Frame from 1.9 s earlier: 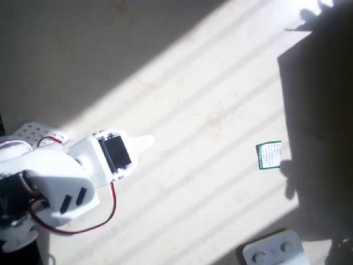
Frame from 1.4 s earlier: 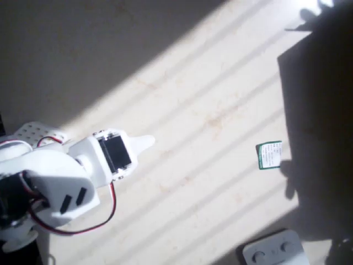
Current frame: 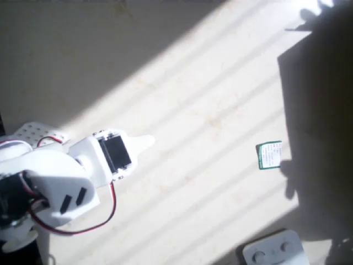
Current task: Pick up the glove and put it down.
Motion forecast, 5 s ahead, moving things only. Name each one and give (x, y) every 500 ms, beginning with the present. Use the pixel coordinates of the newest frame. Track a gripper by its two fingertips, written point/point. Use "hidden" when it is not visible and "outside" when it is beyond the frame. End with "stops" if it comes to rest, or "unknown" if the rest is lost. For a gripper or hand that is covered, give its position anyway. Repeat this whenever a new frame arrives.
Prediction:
gripper: (149, 142)/(149, 142) (153, 143)/(154, 143) (188, 137)/(188, 137) (253, 36)/(253, 36) outside outside outside outside outside outside outside

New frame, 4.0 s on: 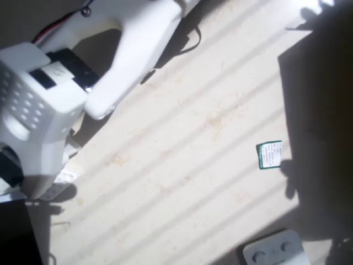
white knit glove: hidden hidden hidden hidden hidden (313, 165) (296, 167) (288, 167) stops
gripper: outside outside outside outside (309, 67)/(310, 67) (305, 163)/(306, 163) (286, 189)/(288, 188) (269, 180)/(270, 180) (269, 180)/(271, 180) (261, 180)/(291, 174) (281, 158)/(320, 146)

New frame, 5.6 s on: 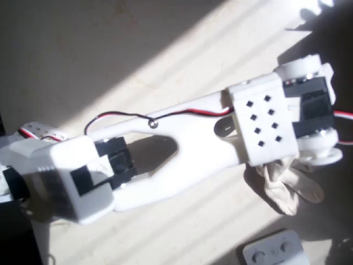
gripper: (270, 96)/(304, 79) (264, 96)/(284, 86) (265, 96)/(265, 96) (266, 96)/(266, 96) (292, 95)/(292, 95) (251, 123)/(251, 123) (189, 134)/(189, 134) (176, 137)/(176, 137) (174, 136)/(174, 136) (170, 136)/(170, 136) (153, 138)/(153, 138)

